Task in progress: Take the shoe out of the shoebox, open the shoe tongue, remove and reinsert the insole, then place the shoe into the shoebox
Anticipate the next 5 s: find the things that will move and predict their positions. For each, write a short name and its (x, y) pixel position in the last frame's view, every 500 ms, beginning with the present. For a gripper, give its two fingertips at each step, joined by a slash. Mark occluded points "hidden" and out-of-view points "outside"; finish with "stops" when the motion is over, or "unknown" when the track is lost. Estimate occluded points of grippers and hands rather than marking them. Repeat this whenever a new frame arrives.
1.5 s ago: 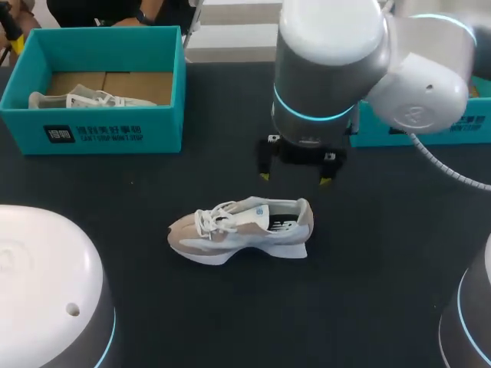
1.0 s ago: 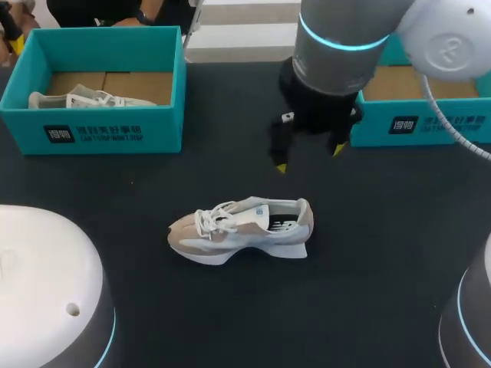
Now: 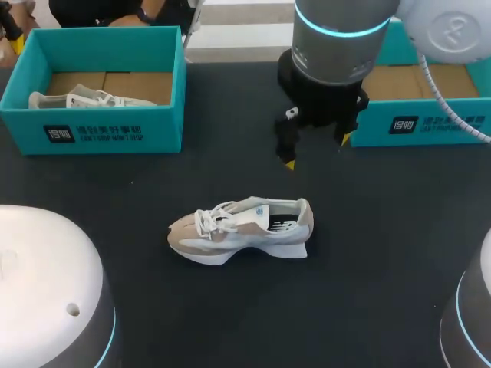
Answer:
robot's right gripper: (292, 168)/(335, 147) (286, 174)/(320, 143) (309, 182)/(320, 145) (327, 185)/(315, 149) (360, 179)/(347, 144) (395, 188)/(385, 150) (401, 193)/(394, 156) (400, 202)/(393, 164) (396, 234)/(388, 198) (393, 240)/(386, 205) (393, 240)/(386, 204)

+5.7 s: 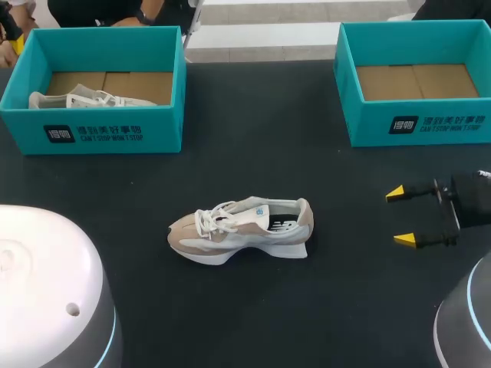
robot's left gripper: (18, 54)/outside (18, 54)/outside (18, 54)/outside (18, 54)/outside (18, 54)/outside (18, 54)/outside (18, 54)/outside (18, 54)/outside (18, 54)/outside (19, 56)/outside (66, 60)/(22, 71)
robot's right gripper: (393, 240)/(386, 204) (393, 240)/(386, 204) (363, 246)/(361, 209) (332, 246)/(329, 211) (310, 250)/(308, 216) (299, 250)/(297, 216) (288, 254)/(286, 221) stops

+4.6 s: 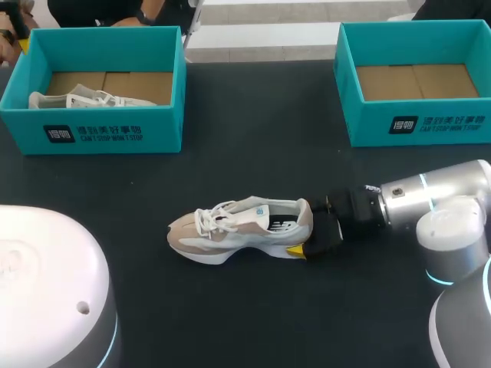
robot's left gripper: (25, 55)/outside (68, 60)/(26, 73) (74, 61)/(42, 81) (127, 82)/(117, 108) (141, 96)/(154, 120) (139, 95)/(155, 117) (146, 108)/(171, 128) (169, 131)/(211, 147) (198, 161)/(245, 173) (216, 183)/(261, 190) (225, 202)/(267, 208)

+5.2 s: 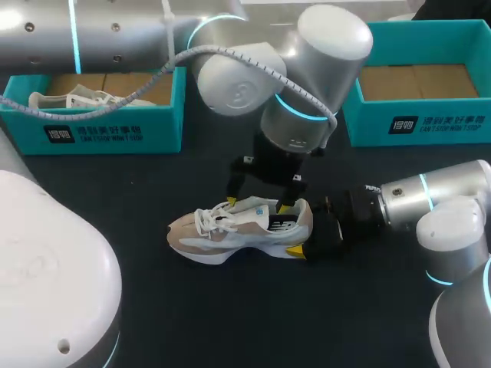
robot's left gripper: (233, 205)/(274, 211) (235, 215)/(273, 221) (220, 222)/(256, 231) (216, 215)/(241, 218) (222, 217)/(224, 217) (186, 226)/(188, 226) (158, 239)/(171, 241) (161, 237)/(178, 239) (165, 196)/(209, 207) (175, 145)/(216, 168) (231, 144)/(239, 154)

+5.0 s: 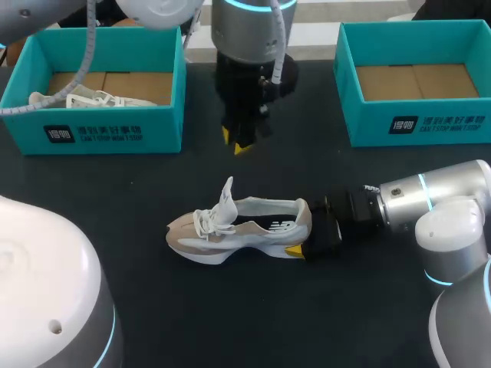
robot's left gripper: (231, 144)/(239, 154) (255, 162)/(256, 163) (254, 169)/(254, 170) (266, 199)/(266, 200) (269, 206)/(269, 206) (276, 213)/(276, 214) (278, 233)/(278, 233) (269, 239)/(269, 239) (267, 234)/(266, 246) (268, 234)/(268, 236) (262, 217)/(262, 218)

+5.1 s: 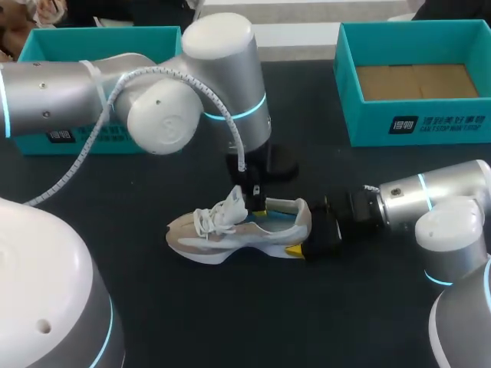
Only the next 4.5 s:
black and blue insole: (243, 218) (245, 208) (248, 202) (257, 203) (262, 207) (262, 208) (262, 208) (262, 209) hidden hidden
robot's left gripper: (262, 215)/(261, 216) (255, 201)/(255, 203) (258, 191)/(258, 192) (268, 199)/(268, 200) (278, 198)/(278, 209) (273, 175)/(273, 207) (273, 178)/(279, 215) (281, 186)/(285, 218) (283, 196)/(286, 215) (286, 202)/(287, 205)

